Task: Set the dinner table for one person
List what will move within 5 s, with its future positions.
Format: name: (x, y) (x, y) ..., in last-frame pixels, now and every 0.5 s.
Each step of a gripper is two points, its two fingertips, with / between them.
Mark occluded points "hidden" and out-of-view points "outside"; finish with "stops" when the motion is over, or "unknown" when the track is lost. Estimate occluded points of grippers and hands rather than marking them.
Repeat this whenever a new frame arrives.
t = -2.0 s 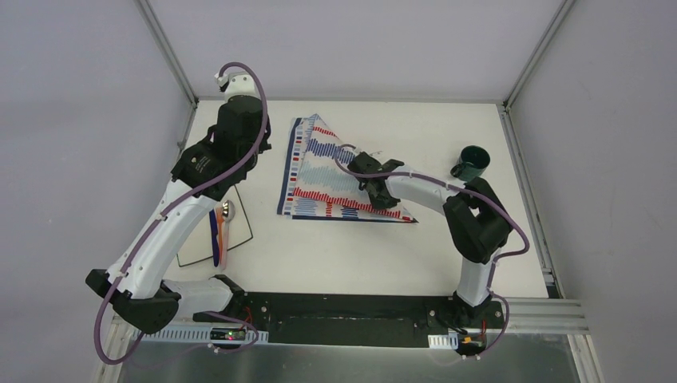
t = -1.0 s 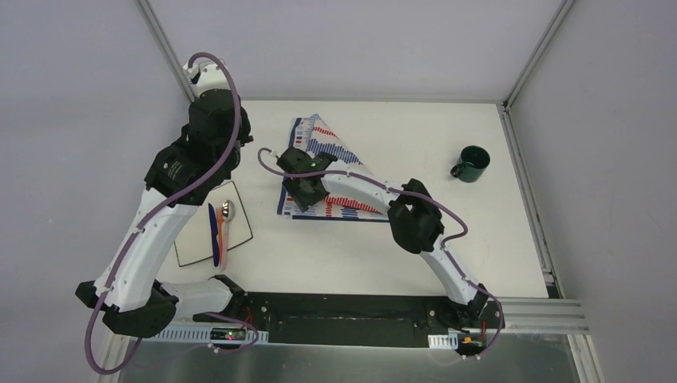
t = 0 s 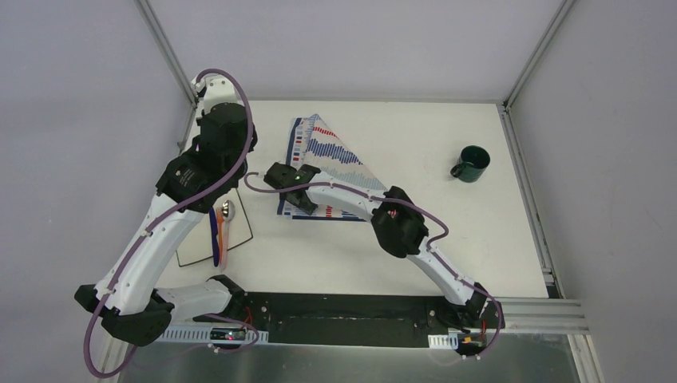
striped cloth placemat: (334, 178) (337, 175) (339, 172) (340, 169) (341, 167) (344, 162) (347, 157) (342, 162) (354, 154) (358, 154) (360, 154)
robot's left gripper: (238, 125)/(238, 125) (229, 131)/(229, 131) (232, 134)/(232, 134) (231, 134)/(231, 134) (231, 134)/(231, 134) (231, 134)/(231, 134) (232, 133)/(232, 133) (232, 134)/(232, 134) (236, 134)/(236, 134) (244, 135)/(244, 135) (272, 140)/(272, 140)
robot's right gripper: (317, 204)/(326, 190) (318, 203)/(324, 189) (324, 196)/(326, 191) (325, 195)/(327, 188) (331, 189)/(333, 183) (335, 185)/(336, 181) (341, 178)/(341, 178) (355, 132)/(355, 132) (400, 114)/(400, 114) (412, 122)/(418, 116) (419, 121)/(419, 121)

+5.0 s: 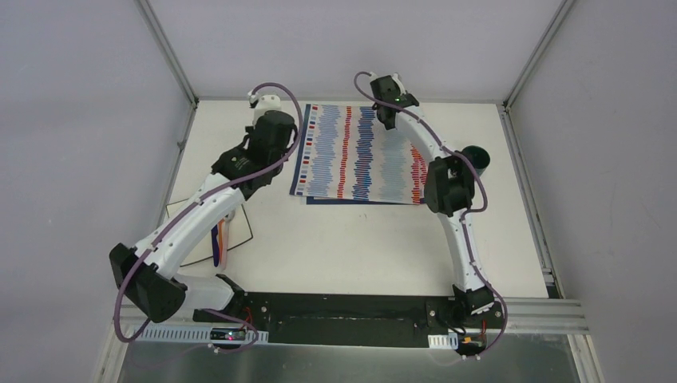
striped cloth placemat: (360, 154) (362, 154) (362, 154) (362, 154) (362, 154) (362, 155) (361, 163) (357, 182) (354, 195) stops
robot's left gripper: (277, 142)/(277, 142) (321, 178)/(321, 178) (332, 197)/(332, 197) (338, 194)/(338, 194) (344, 189)/(344, 189) (338, 192)/(338, 192) (323, 192)/(323, 192) (295, 185)/(295, 185) (279, 172)/(279, 172) (314, 184)/(314, 184) (322, 206)/(322, 206)
robot's right gripper: (420, 121)/(420, 121) (430, 118)/(430, 118) (413, 125)/(413, 125) (406, 133)/(406, 133) (405, 134)/(405, 134) (404, 149)/(404, 149) (416, 167)/(416, 167) (389, 208)/(389, 208) (370, 238)/(370, 238) (381, 153)/(381, 153) (379, 143)/(379, 143)

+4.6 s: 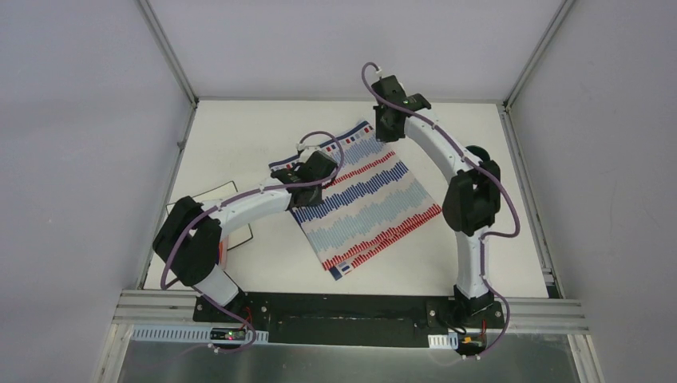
striped cloth placemat: (353, 198) (353, 198) (353, 198) (353, 204) (353, 211) (350, 216) (347, 218) (347, 218) (348, 202) (347, 183) (345, 171)
robot's left gripper: (316, 197)/(316, 197) (321, 211)/(321, 211) (323, 217)/(323, 217) (321, 218)/(321, 218) (296, 190)/(296, 190) (300, 175)/(300, 175) (307, 201)/(307, 201) (311, 220)/(311, 220) (313, 210)/(313, 210) (315, 174)/(315, 174) (315, 167)/(315, 167)
robot's right gripper: (385, 141)/(385, 141) (379, 147)/(379, 147) (389, 154)/(389, 154) (394, 158)/(394, 158) (403, 178)/(403, 178) (400, 195)/(400, 195) (393, 189)/(393, 189) (392, 200)/(392, 200) (392, 190)/(392, 190) (393, 164)/(393, 164) (393, 161)/(393, 161)

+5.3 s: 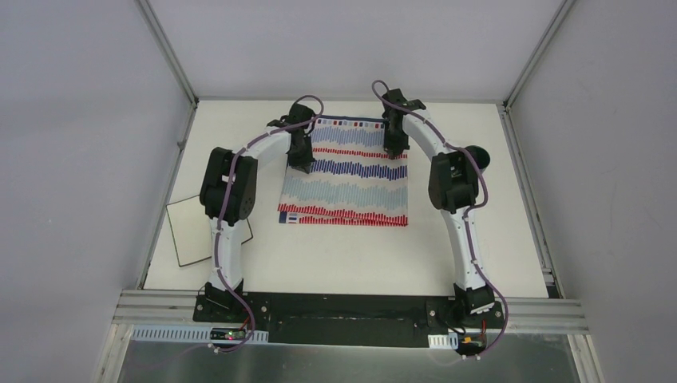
robot's left gripper: (316, 169)/(316, 169) (324, 174)/(324, 174) (315, 174)/(315, 174) (301, 170)/(301, 170) (289, 196)/(289, 196) (290, 193)/(290, 193) (293, 192)/(293, 192) (295, 208)/(295, 208) (303, 214)/(303, 214) (306, 208)/(306, 208) (313, 195)/(313, 195)
robot's right gripper: (394, 157)/(394, 157) (401, 152)/(401, 152) (399, 152)/(400, 152) (389, 158)/(392, 158) (398, 219)/(404, 218) (394, 217)/(403, 217) (396, 216)/(404, 215) (399, 206)/(411, 206) (403, 200)/(419, 201) (416, 196)/(420, 197) (404, 195)/(404, 195)

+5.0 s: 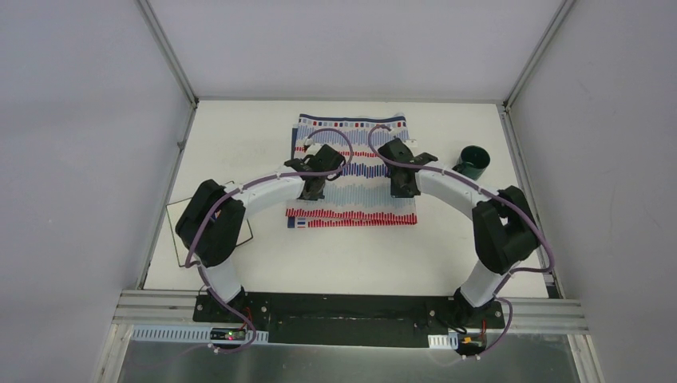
robot's left gripper: (313, 194)/(313, 194) (311, 198)/(311, 198) (313, 207)/(313, 207) (315, 211)/(315, 211) (318, 220)/(318, 220) (319, 226)/(319, 226) (316, 229)/(316, 229) (315, 213)/(315, 213) (305, 202)/(305, 202) (301, 200)/(301, 200) (297, 199)/(297, 199)
robot's right gripper: (405, 194)/(405, 194) (401, 199)/(401, 199) (400, 202)/(400, 202) (401, 204)/(401, 204) (403, 210)/(403, 210) (402, 219)/(402, 219) (406, 220)/(406, 220) (403, 186)/(403, 186) (408, 177)/(408, 177) (409, 192)/(409, 192) (409, 193)/(409, 193)

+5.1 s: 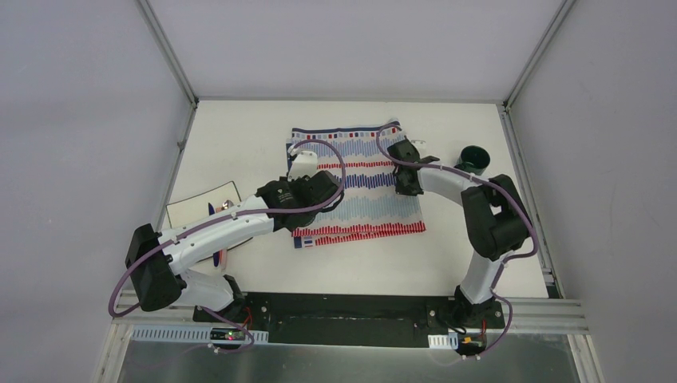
robot's left gripper: (297, 199)/(297, 199) (297, 199)/(297, 199) (296, 200)/(296, 200) (277, 157)/(284, 156) (235, 156)/(235, 156) (206, 180)/(206, 180) (203, 207)/(203, 207) (168, 217)/(168, 217) (159, 231)/(159, 231) (162, 243)/(162, 243) (166, 243)/(166, 243)
robot's right gripper: (409, 193)/(409, 193) (408, 198)/(408, 198) (409, 200)/(409, 200) (408, 158)/(423, 160) (414, 151)/(426, 152) (415, 159)/(415, 159) (411, 166)/(411, 166) (410, 167)/(410, 167) (406, 169)/(406, 169) stops

